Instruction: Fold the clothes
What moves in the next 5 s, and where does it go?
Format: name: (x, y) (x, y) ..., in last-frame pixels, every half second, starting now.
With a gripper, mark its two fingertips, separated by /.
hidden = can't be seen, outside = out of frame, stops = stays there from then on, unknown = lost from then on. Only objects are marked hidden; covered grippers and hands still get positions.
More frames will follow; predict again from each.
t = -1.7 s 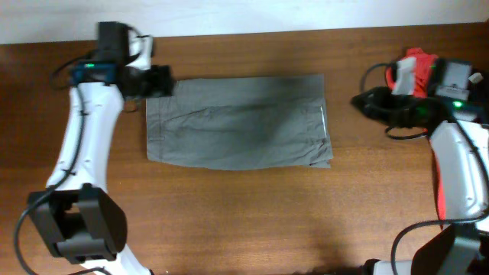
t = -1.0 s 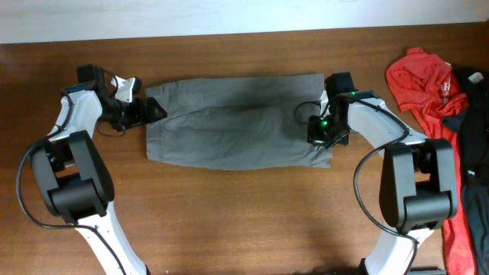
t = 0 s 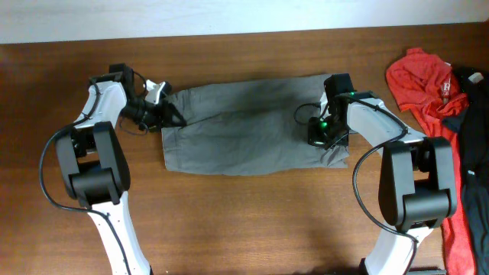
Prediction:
grey shorts: (254, 126) (264, 127) (256, 132) (230, 130) (201, 126) (172, 122) (180, 122) (187, 122) (164, 128) (144, 124) (161, 120)
robot's left gripper: (177, 126)/(187, 122) (187, 125)/(197, 123) (187, 137)/(187, 137) (141, 108)/(141, 108) (149, 101)/(150, 101) (109, 96)/(110, 96) (164, 99)/(165, 99) (165, 107)/(166, 107) (91, 111)/(92, 110) (95, 91)/(96, 91) (174, 91)/(176, 90)

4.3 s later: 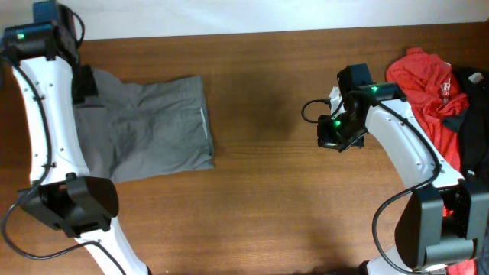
grey shorts: (138, 126) (154, 122) (171, 118) (177, 116) (178, 118) (184, 123) (184, 121) (185, 121) (189, 120) (194, 118) (194, 118)
robot's left gripper: (72, 105)/(73, 104) (144, 91)/(145, 91) (195, 96)/(213, 93) (160, 79)/(166, 78) (194, 122)/(194, 122) (202, 132)/(202, 132) (141, 81)/(152, 79) (163, 106)/(167, 105) (159, 111)/(163, 111) (163, 112)/(167, 111) (162, 118)/(169, 117)
robot's right gripper: (322, 145)/(322, 145) (322, 146)/(322, 146) (322, 146)/(322, 146) (322, 145)/(322, 145) (305, 123)/(306, 124) (288, 108)/(289, 108) (222, 96)/(222, 96) (232, 103)/(232, 103) (251, 90)/(251, 90) (237, 97)/(237, 97) (283, 101)/(283, 101)

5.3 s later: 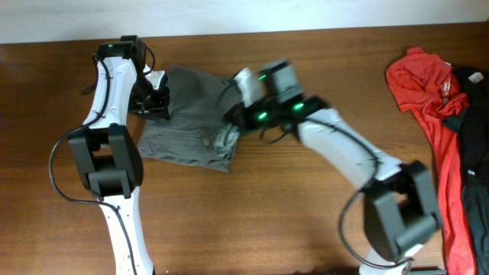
grey shorts: (194, 118) (209, 128) (219, 137) (222, 141) (222, 141) (222, 141) (222, 141) (222, 142) (224, 145) (228, 150) (232, 149)
robot's left gripper: (161, 118)/(169, 117) (161, 120)/(170, 118) (164, 120)/(172, 119) (156, 101)/(165, 99) (164, 91)/(176, 92) (183, 124)/(191, 123) (188, 149)/(199, 148) (189, 158)/(205, 156) (194, 107)/(211, 107) (178, 83)/(203, 83) (171, 104)/(197, 104)
robot's right gripper: (225, 119)/(225, 119) (238, 159)/(238, 159) (255, 173)/(255, 173) (255, 92)/(255, 92) (280, 117)/(280, 117) (283, 108)/(284, 108) (256, 103)/(270, 95) (268, 117)/(270, 116) (282, 148)/(283, 148) (284, 108)/(287, 107) (262, 138)/(262, 138)

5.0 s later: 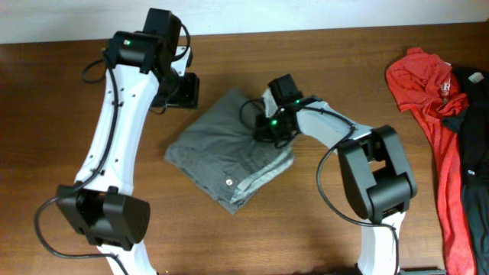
grey shorts: (228, 150) (283, 143) (284, 143) (286, 143) (289, 142) (292, 141) (267, 126) (189, 70) (133, 48) (107, 63) (112, 74)
robot's left gripper: (173, 103)/(196, 103) (168, 108)/(202, 108) (216, 159)/(242, 152) (251, 167)/(270, 154) (253, 160)/(274, 144) (259, 154)/(273, 145) (250, 143)/(251, 143) (191, 39)/(191, 39) (77, 26)/(78, 26) (93, 46)/(94, 46) (107, 89)/(107, 88)
robot's right gripper: (258, 138)/(258, 138) (307, 144)/(307, 144) (310, 146)/(311, 146) (311, 146)/(311, 146) (311, 148)/(312, 148) (312, 148)/(312, 148) (317, 133)/(317, 133) (346, 112)/(346, 112) (345, 124)/(345, 124) (345, 127)/(345, 127) (341, 127)/(341, 127)

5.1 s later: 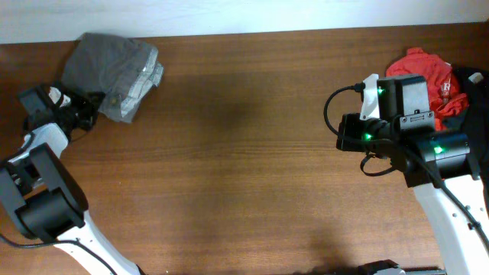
grey shorts: (112, 76) (115, 85) (115, 90) (115, 90) (109, 99) stops
robot's left gripper: (105, 97)/(105, 95) (107, 115)/(109, 108) (76, 101)/(84, 80) (106, 64)/(106, 64) (109, 109)/(109, 109) (112, 108)/(112, 108) (98, 77)/(103, 76) (40, 78)/(103, 84) (34, 122)/(106, 128) (36, 123)/(107, 129) (58, 147)/(121, 152)
robot's right gripper: (341, 127)/(341, 127) (342, 131)/(342, 131) (342, 133)/(342, 133) (342, 134)/(342, 134) (336, 136)/(337, 136) (335, 138)/(335, 138) (335, 139)/(335, 139) (338, 106)/(373, 96) (356, 148)/(407, 125) (366, 152)/(422, 127) (341, 176)/(387, 159)

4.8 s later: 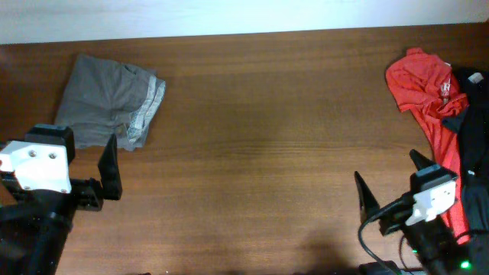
robot's left gripper: (46, 133)/(113, 139) (78, 176)/(134, 179) (99, 222)/(150, 223) (99, 222)/(151, 224) (94, 125)/(149, 139) (136, 137)/(182, 154) (136, 166)/(181, 176) (146, 172)/(186, 183) stops
robot's right gripper: (356, 171)/(408, 151) (326, 177)/(365, 160) (320, 176)/(358, 160) stops

